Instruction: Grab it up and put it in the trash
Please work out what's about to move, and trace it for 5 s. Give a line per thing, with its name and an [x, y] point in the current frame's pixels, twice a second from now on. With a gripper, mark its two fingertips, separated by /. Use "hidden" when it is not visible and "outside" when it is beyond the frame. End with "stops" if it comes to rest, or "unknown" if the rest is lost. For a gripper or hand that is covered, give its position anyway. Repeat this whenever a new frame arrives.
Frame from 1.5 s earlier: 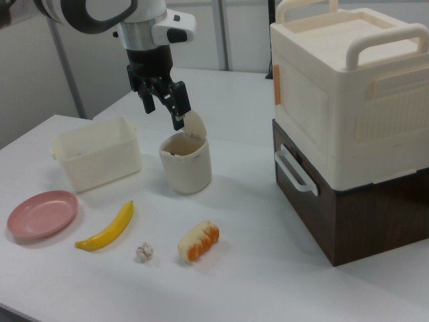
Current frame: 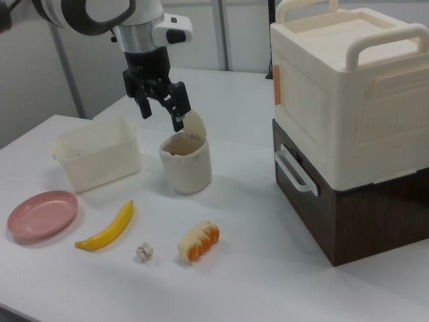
gripper: [178, 129]/[149, 117] [178, 129]/[149, 118] [178, 130]/[149, 119] [179, 133]/[150, 122] [177, 139]/[147, 130] [155, 171]/[125, 170] [153, 206]/[122, 207] [155, 220]/[124, 223] [164, 248]/[135, 254] [156, 256]/[142, 259] [150, 256]/[149, 256]

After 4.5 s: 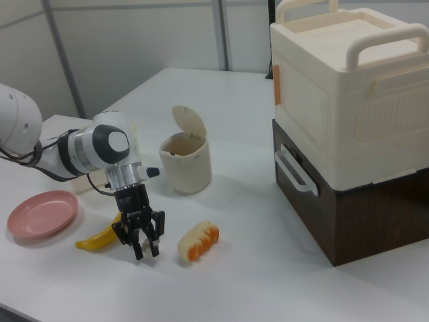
crumpled paper ball: [147, 248] [147, 247] [147, 246] [147, 245] [153, 241] [160, 237] [170, 204] [180, 165] [186, 140] [182, 138] [180, 138]
gripper: [157, 256]/[141, 259] [150, 257]/[149, 257] [161, 247]/[142, 251] [168, 248]/[139, 254] [167, 248]/[151, 252] [163, 246]/[157, 248] [173, 178]/[168, 178] [184, 155]/[181, 154] [189, 136]/[186, 135] [184, 142]/[181, 141] [191, 137]/[180, 134]

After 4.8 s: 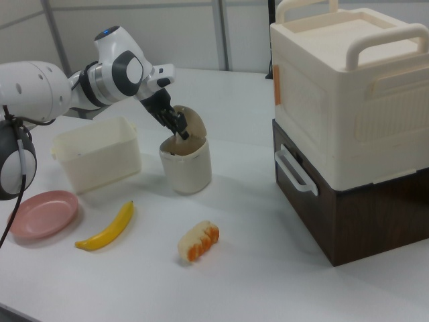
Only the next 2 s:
gripper: [187, 138]/[181, 136] [194, 132]/[176, 128] [187, 111]/[170, 100] [191, 121]/[170, 110] [186, 122]/[166, 109]

